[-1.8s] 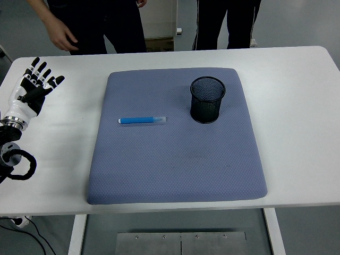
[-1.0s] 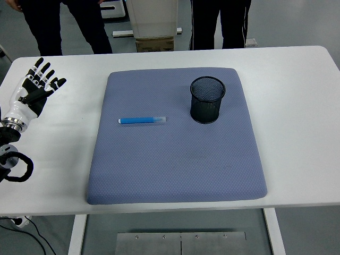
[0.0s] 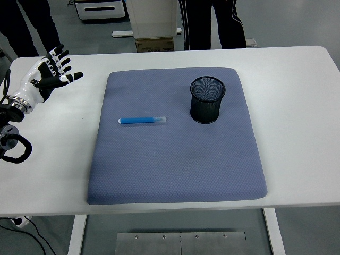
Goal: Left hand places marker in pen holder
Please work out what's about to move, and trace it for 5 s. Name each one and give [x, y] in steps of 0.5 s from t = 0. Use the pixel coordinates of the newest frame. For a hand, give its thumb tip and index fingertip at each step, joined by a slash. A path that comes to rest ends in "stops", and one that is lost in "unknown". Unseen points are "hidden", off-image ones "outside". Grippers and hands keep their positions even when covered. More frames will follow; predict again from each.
black and white robot hand: [83, 74]/[71, 67] [117, 84]/[109, 60] [130, 111]/[138, 70] [132, 123]/[151, 83] [130, 129]/[154, 93] [134, 130]/[159, 96] [137, 134]/[165, 102] [136, 139]/[165, 111] [141, 136]/[163, 119] [144, 130]/[160, 120] [144, 126]/[159, 119]

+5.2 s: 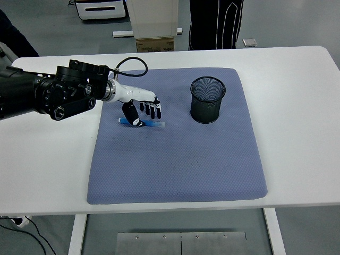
black and white robot hand: [144, 124]/[159, 118] [143, 123]/[158, 116] [145, 126]/[159, 120] [146, 127]/[159, 123] [146, 126]/[156, 124] [144, 124]/[153, 125] [146, 125]/[156, 124] [146, 130]/[158, 128] [146, 130]/[158, 128] [146, 130]/[156, 129] [148, 124]/[154, 126]

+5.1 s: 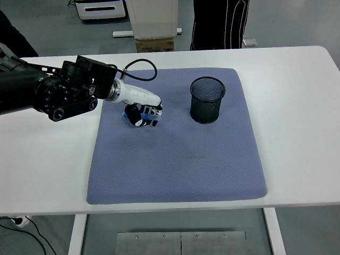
blue marker: [142, 116] [141, 116] [140, 120] [139, 123] [138, 124] [138, 124] [138, 124] [138, 122] [143, 113] [168, 94] [202, 81]
black and white robot hand: [148, 123]/[154, 126] [148, 123]/[154, 126] [145, 127]/[151, 130] [143, 127]/[153, 127] [142, 129]/[153, 130] [142, 129]/[152, 129] [141, 130]/[150, 131] [141, 128]/[149, 130] [147, 119]/[155, 120] [173, 100]/[183, 99] [208, 87]/[218, 83]

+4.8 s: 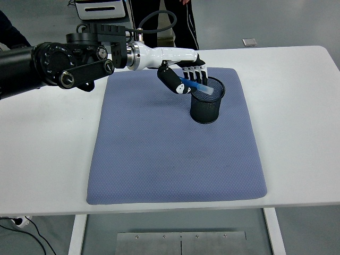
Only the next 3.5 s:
blue marker: [191, 84] [218, 77] [217, 81] [221, 82] [208, 97] [206, 100] stops
black and white robot hand: [195, 90]/[205, 87] [226, 84]/[235, 79] [224, 87]/[233, 78] [228, 85]/[237, 74] [223, 77]/[230, 58] [172, 53]/[167, 17] [134, 59]/[124, 31] [109, 69]/[96, 52]

